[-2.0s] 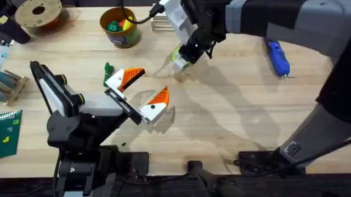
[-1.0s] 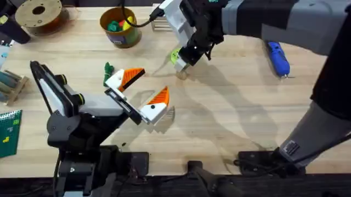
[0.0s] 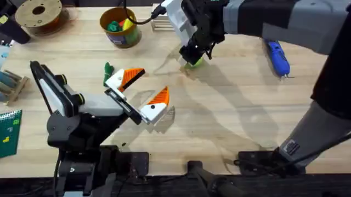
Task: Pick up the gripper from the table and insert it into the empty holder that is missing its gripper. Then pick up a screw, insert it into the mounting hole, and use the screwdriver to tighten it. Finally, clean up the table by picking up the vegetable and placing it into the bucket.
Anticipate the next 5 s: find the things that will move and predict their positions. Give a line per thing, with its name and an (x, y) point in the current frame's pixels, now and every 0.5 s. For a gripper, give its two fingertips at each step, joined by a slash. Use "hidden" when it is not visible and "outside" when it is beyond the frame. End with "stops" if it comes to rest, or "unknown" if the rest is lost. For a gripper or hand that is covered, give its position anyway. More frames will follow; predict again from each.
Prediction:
right gripper: (191, 61)/(188, 58) (192, 61)/(188, 58) (185, 57)/(183, 55) (185, 57)/(183, 55) (186, 60)/(184, 57) (186, 60)/(184, 57) (186, 60)/(184, 57) (187, 59)/(185, 57) (191, 59)/(189, 56) (186, 53)/(183, 51) (172, 44)/(170, 42)

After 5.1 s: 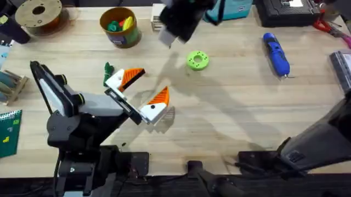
right gripper: (169, 42)/(167, 41) (140, 61)/(138, 59) (121, 68)/(118, 66) (112, 74)/(110, 73) (113, 76)/(111, 74) (115, 76)/(113, 75) (117, 77)/(115, 75) (117, 77)/(115, 76) stops

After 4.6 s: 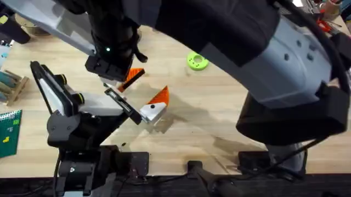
right gripper: (120, 79)/(118, 78) (118, 79)/(116, 78) (117, 81)/(115, 79) (120, 77)/(118, 75) (120, 78)/(118, 77) (119, 80)/(117, 79) (116, 78)/(114, 76) (112, 75)/(110, 74) (109, 73)/(107, 71) (111, 75)/(109, 73) (113, 77)/(111, 76)

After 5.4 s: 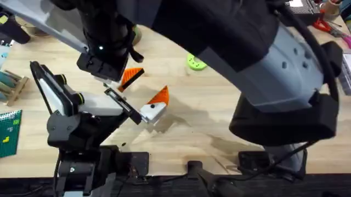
small black screw: hidden hidden hidden (118, 78) (118, 78) (118, 78) (118, 78) (118, 78) (118, 78) (129, 87) (130, 87)
left gripper: (144, 70)/(166, 85) (143, 70)/(166, 85) (143, 70)/(166, 84) (143, 69)/(166, 85) (143, 69)/(166, 85) (143, 69)/(166, 85) (143, 69)/(166, 85) (143, 69)/(166, 85) (143, 69)/(166, 85) (153, 76)/(155, 77) (154, 76)/(155, 77)
right gripper: (115, 79)/(113, 78) (118, 79)/(115, 77) (118, 79)/(116, 77) (108, 79)/(104, 75) (104, 61)/(98, 50) (131, 57)/(124, 44) (181, 72)/(175, 62) (224, 64)/(220, 57) (259, 38)/(258, 32) (264, 36)/(263, 29) (280, 34)/(279, 28)

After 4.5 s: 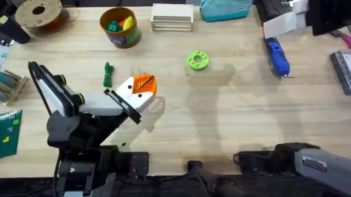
blue electric screwdriver: (277, 55) (277, 55) (277, 55) (277, 55) (277, 55) (277, 55) (275, 55) (276, 57) (300, 25) (332, 0) hidden
right gripper: (264, 36)/(263, 29) (280, 34)/(279, 28) (275, 41)/(281, 32) (270, 48)/(282, 37) (263, 51)/(281, 41) (256, 54)/(281, 45) (262, 51)/(279, 46) (266, 48)/(284, 48) outside outside outside

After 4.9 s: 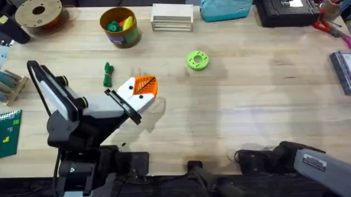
blue electric screwdriver: hidden hidden hidden (318, 47) (281, 13) (221, 16) (166, 22) (171, 33) (150, 37) (119, 38) (106, 38)
right gripper: outside outside outside (327, 13)/(336, 9) outside (197, 5)/(206, 0) (150, 1)/(161, 0) (158, 36)/(168, 18) (135, 40)/(145, 19) (99, 35)/(110, 15) (84, 32)/(95, 13)

